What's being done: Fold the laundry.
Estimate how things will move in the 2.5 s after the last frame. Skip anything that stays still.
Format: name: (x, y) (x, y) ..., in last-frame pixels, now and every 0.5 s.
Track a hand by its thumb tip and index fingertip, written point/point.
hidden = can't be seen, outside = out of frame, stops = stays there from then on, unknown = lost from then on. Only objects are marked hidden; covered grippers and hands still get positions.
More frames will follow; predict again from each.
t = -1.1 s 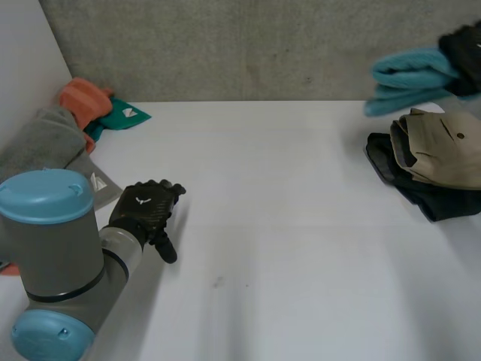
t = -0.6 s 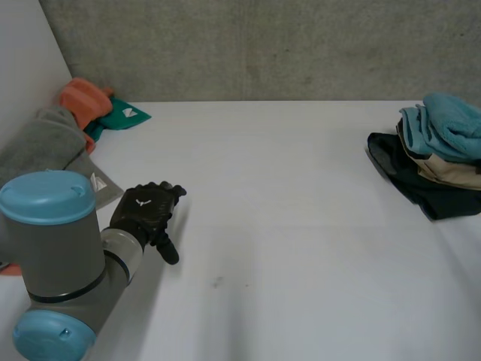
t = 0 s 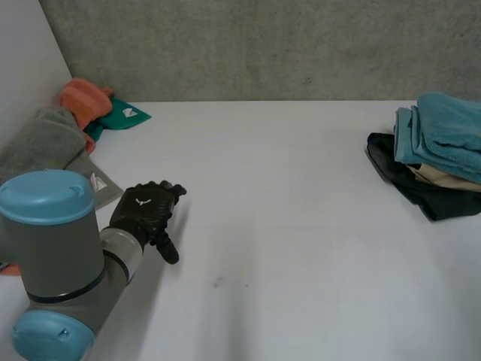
folded teal towel: (448, 138) (444, 140) (437, 146) (439, 144) stops
left robot hand: (174, 261)/(184, 191) (172, 266)/(183, 197) (172, 268)/(183, 199) (172, 265)/(183, 196) (139, 201)/(141, 123) (108, 180)/(105, 102)
right robot hand: outside (431, 150)/(431, 103) (417, 165)/(418, 120) (458, 112)/(459, 50) (378, 142)/(372, 71) (328, 206)/(315, 130)

